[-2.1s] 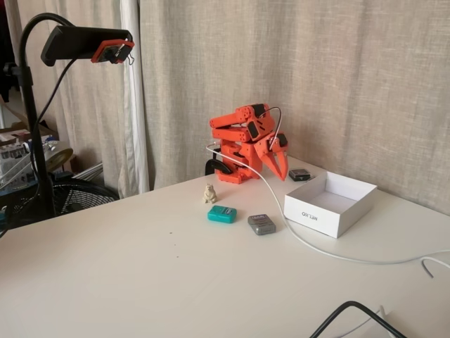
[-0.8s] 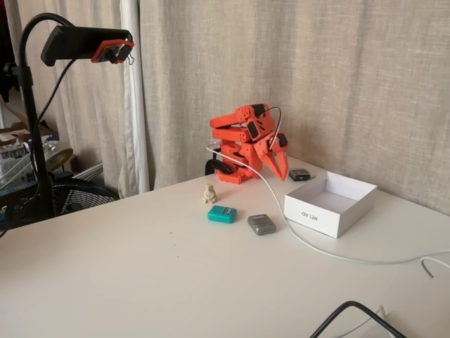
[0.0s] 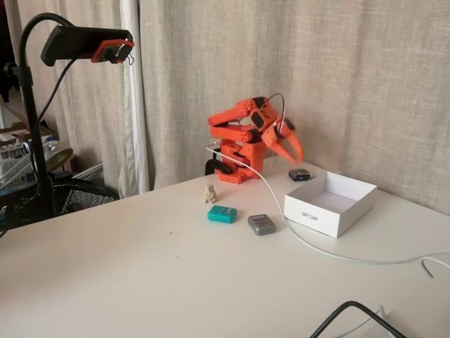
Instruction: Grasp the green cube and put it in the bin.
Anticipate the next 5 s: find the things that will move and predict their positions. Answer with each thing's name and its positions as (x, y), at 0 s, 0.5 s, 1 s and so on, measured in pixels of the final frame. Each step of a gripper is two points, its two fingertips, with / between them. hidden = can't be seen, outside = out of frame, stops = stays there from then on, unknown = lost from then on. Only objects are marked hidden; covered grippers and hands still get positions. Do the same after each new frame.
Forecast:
gripper: (298, 166)/(301, 163) (310, 101)/(318, 90) (278, 159)/(284, 164) (267, 183)/(267, 198) (253, 193)/(249, 203) (256, 176)/(249, 192) (239, 189)/(220, 215) (233, 200)/(213, 229) (234, 204)/(214, 233) (231, 206)/(215, 227) (229, 210)/(221, 221)

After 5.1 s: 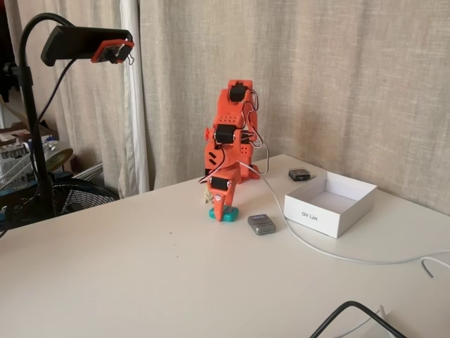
teal dental floss case: (224, 213) (226, 214) (243, 206) (287, 183) (333, 167) (340, 206) (333, 209) stops
gripper: (229, 211)/(221, 221) (230, 213)/(222, 223) (243, 207)/(237, 214) (289, 189)/(290, 189) (326, 169)/(336, 164) (320, 179)/(345, 170) (317, 148)/(333, 125) (297, 150)/(312, 129) (289, 168)/(307, 154) (284, 180)/(285, 180) (284, 180)/(284, 180)

